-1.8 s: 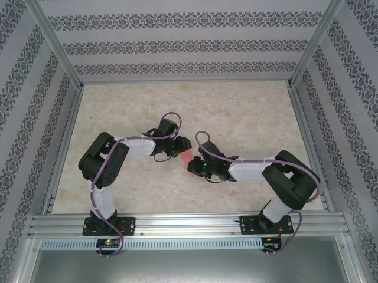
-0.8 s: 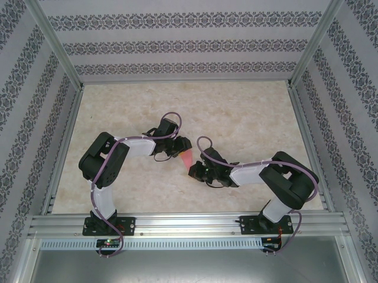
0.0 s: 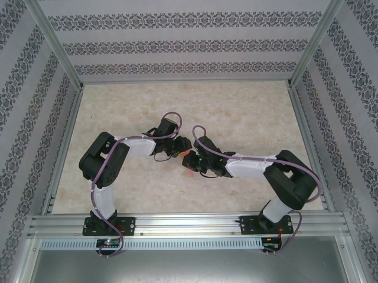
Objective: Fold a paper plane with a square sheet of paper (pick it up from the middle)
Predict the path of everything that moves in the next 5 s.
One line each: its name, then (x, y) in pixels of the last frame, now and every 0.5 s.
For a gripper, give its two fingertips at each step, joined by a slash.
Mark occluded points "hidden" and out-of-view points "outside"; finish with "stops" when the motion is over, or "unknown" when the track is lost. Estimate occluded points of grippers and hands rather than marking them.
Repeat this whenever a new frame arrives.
robot's left gripper: (184, 152)/(190, 148) (183, 152)/(190, 148) (186, 149)/(194, 144) (187, 150)/(195, 145) (182, 145)/(188, 139) (179, 138)/(185, 133) (172, 120)/(179, 115) (188, 145)/(192, 143) (185, 150)/(190, 148) stops
robot's right gripper: (183, 163)/(184, 164) (186, 168)/(186, 168) (185, 168)/(185, 168) (184, 168)/(184, 168) (184, 168)/(184, 168) (184, 168)/(184, 168) (183, 168)/(183, 168) (182, 168)/(183, 168) (183, 169)/(183, 169) (180, 167)/(180, 168) (184, 172)/(184, 172)

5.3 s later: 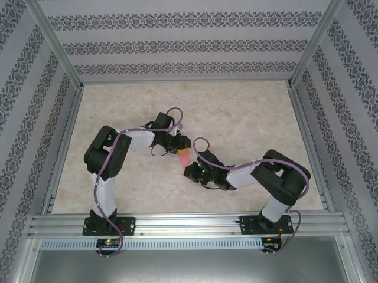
pink folded paper plane: (184, 154) (182, 154) (181, 153) (180, 153) (178, 154) (176, 155) (176, 155) (175, 155) (175, 155) (176, 155) (182, 149)
robot's left gripper: (186, 150)/(190, 148) (186, 150)/(191, 147) (177, 146)/(187, 144) (168, 148)/(179, 147) (165, 154)/(172, 153) (163, 156)/(164, 155) (164, 155)/(166, 155) (165, 155)/(167, 155) (165, 155)/(167, 154) (165, 155)/(167, 154) (161, 146)/(168, 144)
robot's right gripper: (184, 175)/(184, 175) (183, 171)/(183, 171) (205, 164)/(211, 168) (208, 163)/(216, 168) (190, 157)/(198, 162) (181, 155)/(188, 158) (177, 156)/(185, 160) (175, 156)/(182, 159) (173, 158)/(179, 160) (175, 161)/(178, 161) (182, 155)/(183, 155)

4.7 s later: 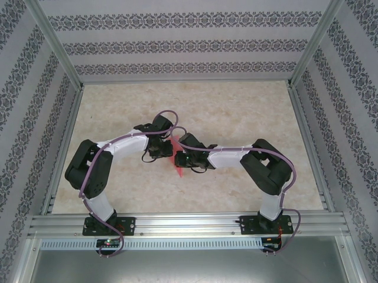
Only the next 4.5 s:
pink folded paper plane: (176, 154) (185, 145) (188, 150) stops
robot's left gripper: (166, 155)/(169, 154) (151, 142)/(158, 139) (145, 145)/(152, 142) (145, 146)/(152, 143) (145, 146)/(152, 143) (137, 143)/(148, 139) (111, 143)/(133, 136) (100, 137)/(122, 131) (107, 134)/(128, 131) (109, 135)/(129, 133)
robot's right gripper: (176, 162)/(177, 162) (187, 150)/(188, 150) (190, 158)/(193, 158) (189, 159)/(194, 159) (186, 155)/(197, 155) (210, 129)/(229, 131) (259, 136)/(281, 141) (253, 126)/(273, 129) stops

